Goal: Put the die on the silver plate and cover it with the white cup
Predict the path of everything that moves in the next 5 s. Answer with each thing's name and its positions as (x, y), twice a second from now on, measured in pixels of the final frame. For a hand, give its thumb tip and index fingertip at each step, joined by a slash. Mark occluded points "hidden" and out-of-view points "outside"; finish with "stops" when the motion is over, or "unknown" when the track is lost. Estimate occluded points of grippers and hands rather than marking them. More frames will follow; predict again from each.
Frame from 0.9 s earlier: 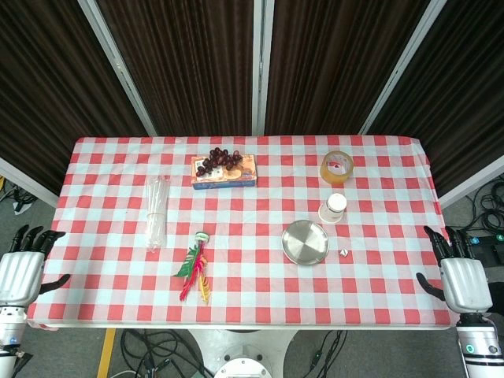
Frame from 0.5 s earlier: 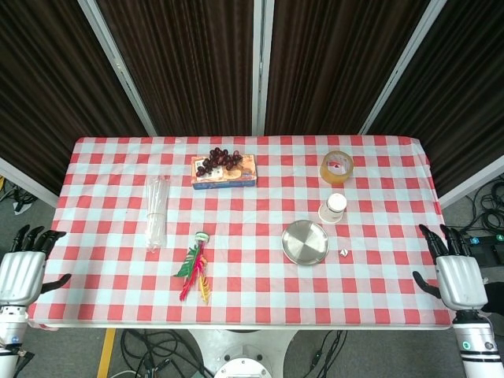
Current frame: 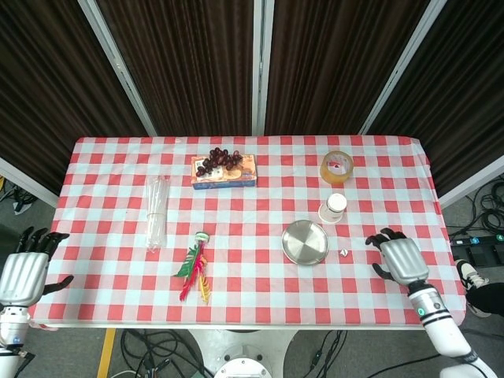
small white die: (343, 253) (343, 253) (343, 251) (322, 245) (301, 249) (299, 249) (299, 249) (299, 249) hidden hidden hidden
white paper cup: (332, 209) (332, 209) (332, 209) (332, 209) (332, 209) (332, 209) (331, 208) (323, 211) (298, 238) (298, 239) (303, 235)
right robot hand: (373, 264)/(366, 243) (353, 257)/(347, 242) (345, 256)/(340, 247) (324, 249)/(319, 240) (310, 246)/(293, 215) (357, 224)/(349, 185) (339, 217)/(332, 183) (325, 216)/(319, 198) (302, 245)/(292, 227) (301, 246)/(291, 228) (307, 241)/(297, 224)

